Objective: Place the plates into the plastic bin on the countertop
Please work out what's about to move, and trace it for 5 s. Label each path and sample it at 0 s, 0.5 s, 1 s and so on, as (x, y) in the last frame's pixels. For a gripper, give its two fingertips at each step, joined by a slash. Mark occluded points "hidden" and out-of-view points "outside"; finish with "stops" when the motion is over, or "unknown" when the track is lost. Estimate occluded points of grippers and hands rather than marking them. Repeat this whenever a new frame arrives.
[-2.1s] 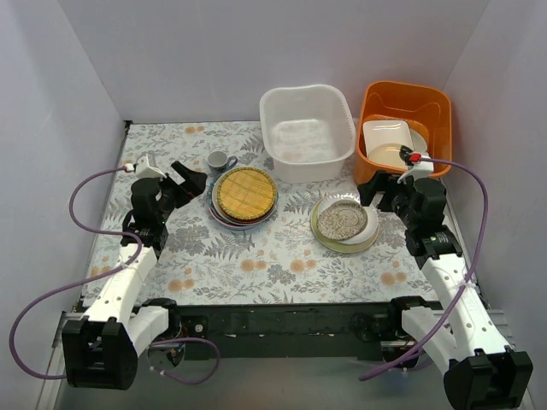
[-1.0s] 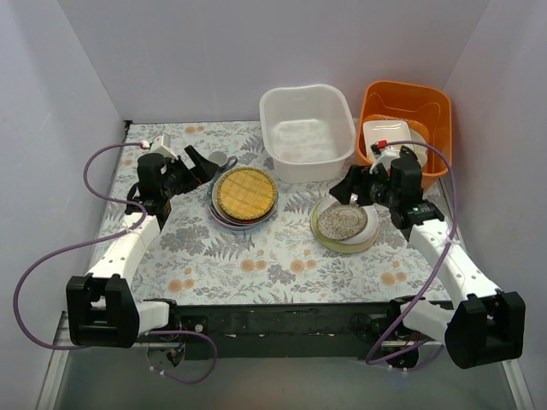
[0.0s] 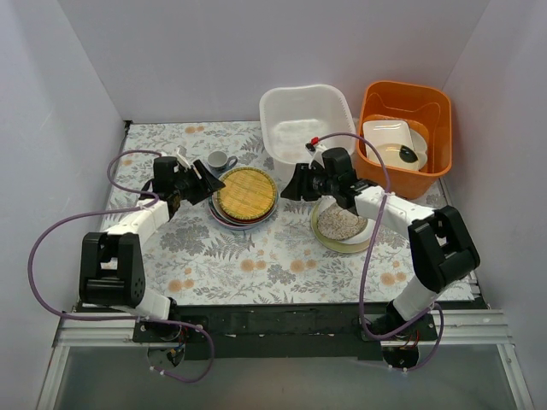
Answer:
robot's left gripper: (213, 192)/(223, 185) (218, 192)/(225, 188) (222, 189)/(226, 186) (221, 186)/(226, 182) (221, 185)/(229, 181) (223, 178)/(235, 175) (221, 191)/(237, 184) (218, 194)/(232, 187) (228, 192)/(229, 192) (225, 191)/(226, 190) (220, 184)/(221, 183)
robot's right gripper: (281, 194)/(290, 194) (276, 194)/(279, 194) (273, 200)/(276, 200) (272, 198)/(275, 198) (272, 198)/(275, 198) (268, 197)/(270, 197) (267, 198)/(270, 198) (265, 200)/(267, 200) (265, 201)/(267, 201) (262, 197)/(271, 197) (264, 190)/(278, 189)

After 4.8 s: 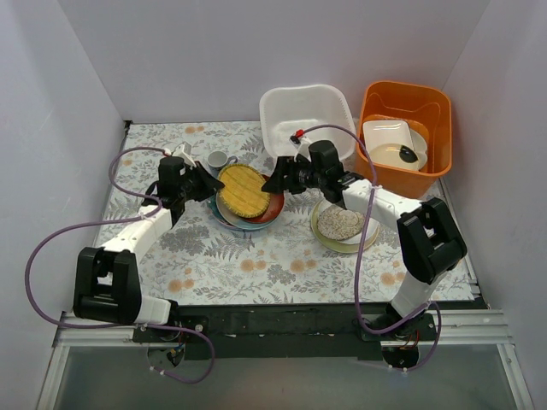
yellow woven plate: (243, 190) (244, 188) (251, 187) (258, 185) (258, 186) (259, 186) (261, 183) (266, 175) (279, 152) (286, 138) (293, 123)
robot's left gripper: (221, 185)/(222, 184) (220, 178)/(222, 178) (228, 174)/(229, 174) (234, 177)/(234, 176) (234, 176)/(235, 176) (230, 179)/(235, 177) (219, 180)/(237, 173) (214, 174)/(234, 167) (216, 160)/(236, 153) (213, 170)/(235, 161) (209, 171)/(231, 162)
robot's right gripper: (262, 188)/(276, 186) (264, 199)/(276, 200) (270, 193)/(278, 196) (269, 185)/(272, 186) (272, 188)/(272, 188) (275, 188)/(276, 188) (276, 184)/(276, 184) (282, 178)/(282, 178) (296, 153)/(296, 153) (300, 141)/(300, 141) (308, 125)/(308, 125)

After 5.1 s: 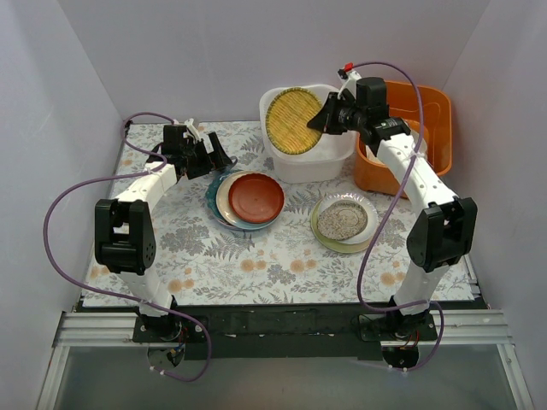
yellow woven plate: (294, 120) (299, 110) (302, 113) (300, 123) (297, 134) (298, 138) (298, 142) (299, 146) stops
robot's right gripper: (309, 124)/(309, 124) (315, 112)/(315, 112) (317, 114)/(317, 114) (312, 128)/(312, 128) (310, 137)/(310, 137) (310, 143)/(310, 143) (309, 146)/(313, 146) (309, 147)/(319, 149) (308, 138)/(324, 142) (307, 113)/(326, 117) (307, 126)/(325, 128)

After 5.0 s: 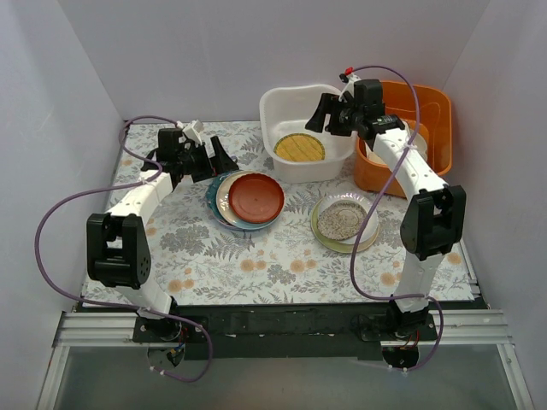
red-brown plate: (256, 198) (256, 198) (256, 198) (256, 198) (257, 198) (261, 196) (261, 196) (260, 191) (261, 182) (266, 182) (271, 175)
robot's left gripper: (218, 174)/(238, 167) (223, 188)/(239, 180) (230, 193)/(242, 188) (224, 194)/(238, 189) (229, 199)/(239, 196) (234, 199)/(235, 199) (234, 199)/(235, 198) (233, 192)/(234, 192) (234, 184)/(235, 184) (239, 183)/(240, 183) (242, 177)/(244, 176)
robot's right gripper: (307, 126)/(325, 128) (307, 134)/(324, 135) (307, 137)/(324, 139) (307, 138)/(323, 139) (306, 142)/(323, 144) (306, 143)/(322, 144) (306, 146)/(322, 147) (304, 151)/(319, 153) (301, 151)/(315, 153) (294, 154)/(308, 155) (293, 155)/(306, 156)

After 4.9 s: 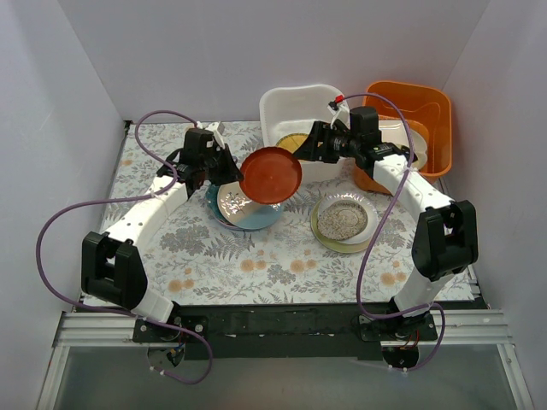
red-brown plate: (270, 175) (273, 173) (274, 175) (274, 174) (274, 172) (274, 169) (277, 163) (286, 141) (292, 129) (299, 118) (299, 122)
robot's left gripper: (242, 177)/(243, 176) (245, 174)/(246, 174) (247, 175)/(248, 175) (246, 175)/(249, 175) (235, 176)/(261, 170) (233, 175)/(259, 169) (233, 174)/(260, 170) (223, 163)/(249, 158) stops
robot's right gripper: (293, 155)/(307, 156) (287, 158)/(299, 159) (280, 167)/(281, 167) (279, 165)/(280, 165) (279, 165)/(280, 165) (280, 165)/(281, 165) (282, 155)/(283, 155) (293, 132)/(294, 132) (300, 121)/(301, 122) (307, 111)/(308, 111) (308, 116)/(309, 116)

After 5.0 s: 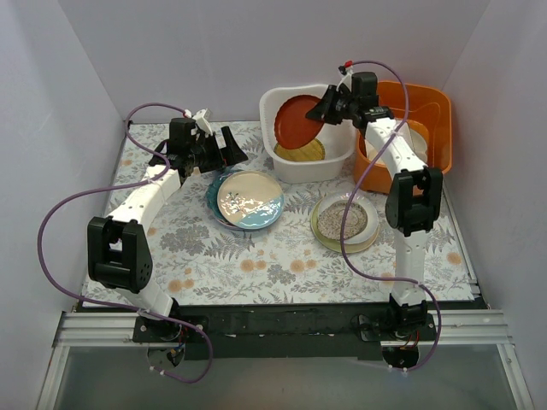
red-brown plate: (299, 122) (300, 131) (300, 140) (300, 145) stops
robot's left gripper: (223, 164)/(246, 157) (224, 166)/(247, 159) (225, 166)/(248, 159) (226, 166)/(248, 159) (226, 166)/(248, 159) (226, 167)/(248, 160) (226, 167)/(248, 160) (225, 168)/(247, 161) (217, 185)/(241, 177) (213, 196)/(238, 186) (216, 201)/(238, 191)
robot's right gripper: (308, 116)/(309, 116) (308, 132)/(309, 132) (307, 139)/(308, 139) (305, 145)/(308, 146) (304, 149)/(314, 152) (304, 144)/(320, 148) (307, 120)/(325, 123) (306, 115)/(324, 119) (295, 133)/(312, 135) (291, 146)/(306, 146) (282, 182)/(295, 181)

